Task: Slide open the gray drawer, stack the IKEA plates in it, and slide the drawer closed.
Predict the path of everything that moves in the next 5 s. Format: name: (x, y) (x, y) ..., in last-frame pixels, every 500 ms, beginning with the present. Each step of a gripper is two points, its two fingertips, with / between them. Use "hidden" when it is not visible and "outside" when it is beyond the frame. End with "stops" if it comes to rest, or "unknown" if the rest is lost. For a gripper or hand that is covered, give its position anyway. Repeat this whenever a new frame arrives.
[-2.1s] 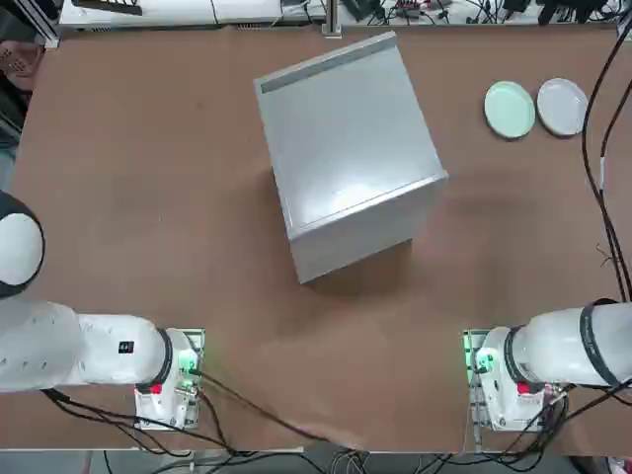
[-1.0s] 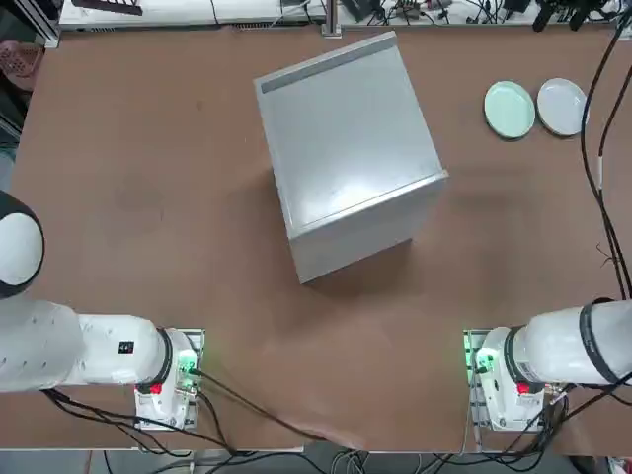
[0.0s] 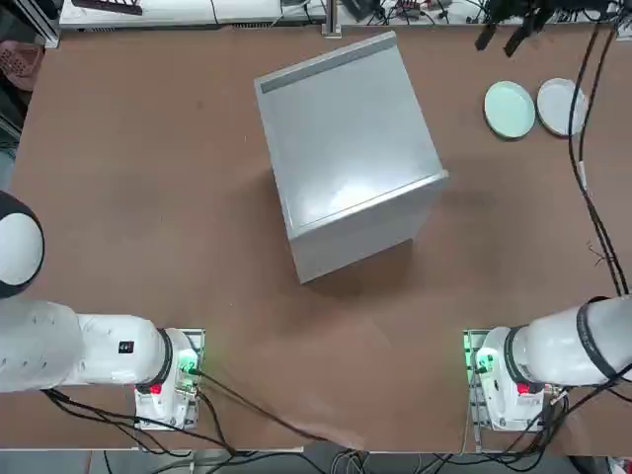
right gripper: (480, 48)/(509, 54) (446, 64)/(473, 71) (428, 81)/(452, 87) (424, 98)/(446, 102) (422, 109)/(439, 113) (419, 112)/(434, 118) (418, 112)/(430, 121) (418, 114)/(429, 123) (421, 117)/(428, 122) (435, 112)/(442, 118) (454, 107)/(460, 114)

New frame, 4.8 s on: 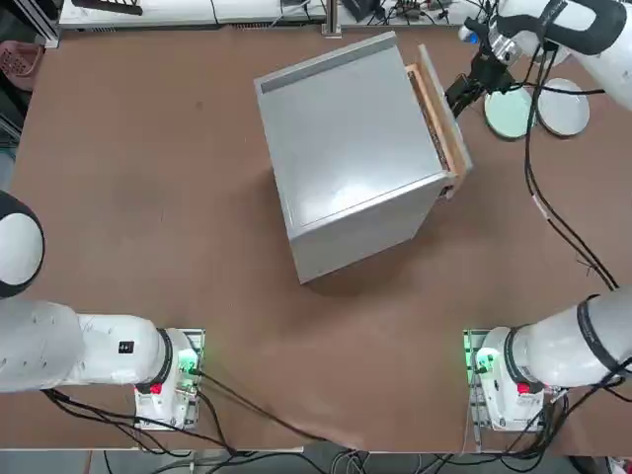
gray wooden drawer: (410, 131) (423, 127) (439, 121) (448, 118) stops
right gripper: (447, 109)/(453, 116) (460, 106)/(467, 113) (479, 101)/(485, 108) (489, 98)/(495, 104) (498, 95)/(503, 101) (525, 79)/(542, 79) (522, 76)/(545, 83) (525, 92)/(547, 105) (525, 104)/(546, 119) (524, 112)/(543, 126) (522, 118)/(540, 132)

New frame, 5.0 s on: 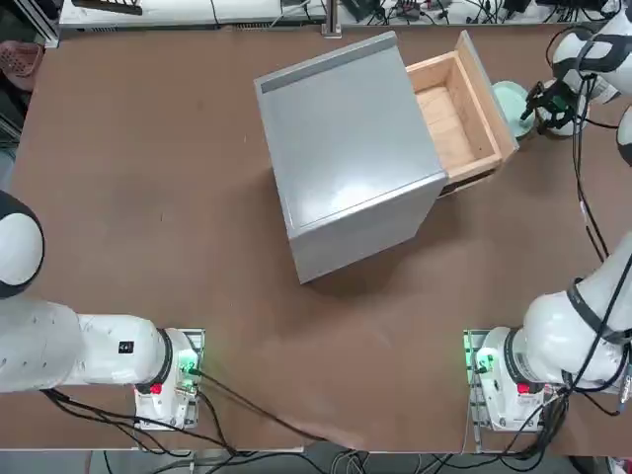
mint green plate: (510, 110) (510, 110) (510, 106) (515, 93) (535, 56) (546, 25) (514, 29) (481, 60) (460, 90) (447, 113) (434, 136)
right gripper: (522, 118)/(540, 132) (523, 123)/(533, 132) (527, 121)/(531, 125) (536, 103)/(540, 107) (559, 65)/(565, 70) (573, 30)/(579, 36) (543, 31)/(548, 35) (509, 55)/(514, 58) (487, 71)/(498, 73) (476, 76)/(495, 76) (464, 80)/(493, 78)

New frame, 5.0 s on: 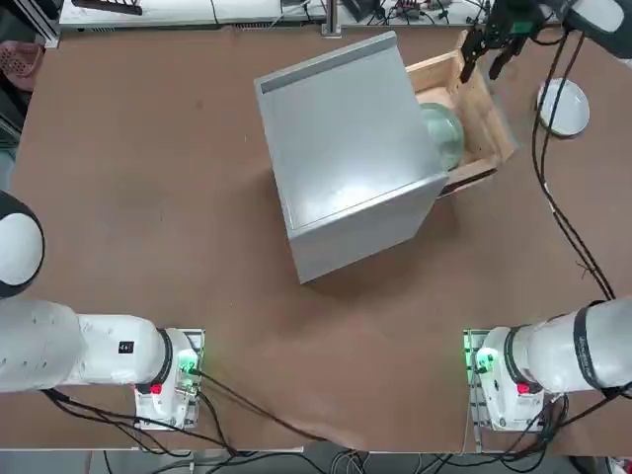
white plate: (563, 107) (563, 107) (563, 107) (563, 107) (563, 107) (563, 107) (563, 107) (563, 107) (565, 107) (562, 104) (569, 90)
right gripper: (464, 80)/(493, 78) (509, 75)/(538, 77) (553, 70)/(583, 76) (579, 82)/(606, 93) (582, 103)/(605, 118) (578, 112)/(598, 129) (573, 116)/(592, 134) (574, 121)/(589, 136) (578, 124)/(584, 131) (579, 119)/(584, 125) (588, 103)/(594, 109)

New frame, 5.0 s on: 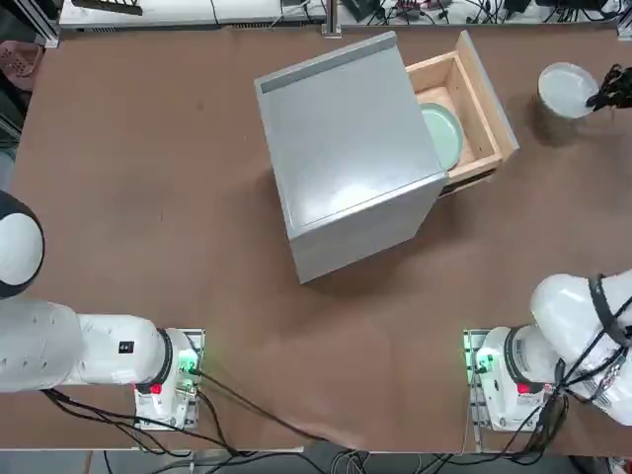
white plate: (569, 90) (581, 42) (553, 47) (525, 52) (493, 65) (469, 81) (454, 92) (436, 100) (427, 115) (427, 121) (429, 125)
right gripper: (588, 103)/(594, 109) (599, 57)/(605, 61) (574, 52)/(580, 56) (549, 47)/(554, 50) (517, 53)/(522, 56) (493, 68)/(498, 69) (478, 77)/(483, 78) (458, 86)/(463, 86) (446, 77)/(466, 77) (450, 52)/(478, 52) (465, 34)/(495, 34)

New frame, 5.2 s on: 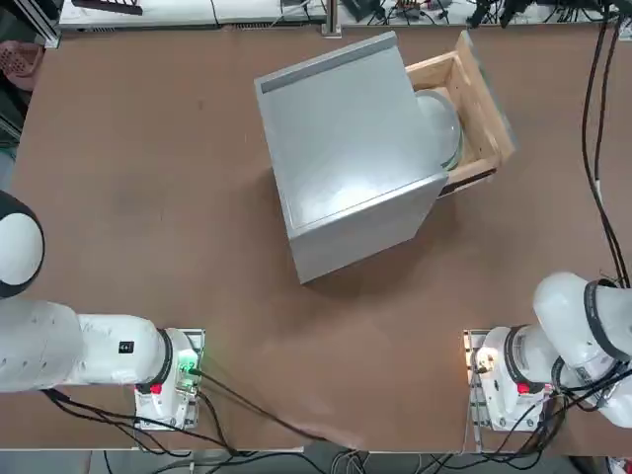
gray wooden drawer: (452, 117) (452, 117) (452, 117) (452, 117) (452, 117) (452, 117) (446, 118) (434, 122) (416, 129) (398, 136) (386, 139)
mint green plate: (434, 136) (434, 136) (434, 136) (434, 136) (434, 136) (434, 136) (429, 138) (418, 141) hidden hidden hidden
white plate: (430, 127) (431, 128) (431, 129) (431, 129) (431, 129) (431, 131) (425, 135) (415, 139) hidden hidden hidden
right gripper: (473, 26)/(504, 26) (493, 35)/(521, 35) (494, 47)/(522, 44) (498, 61)/(524, 55) (497, 76)/(517, 70) (495, 86)/(505, 84) (487, 89)/(491, 91) (472, 91)/(476, 94) (452, 98)/(456, 102) (435, 107)/(439, 111) (426, 114)/(430, 118)

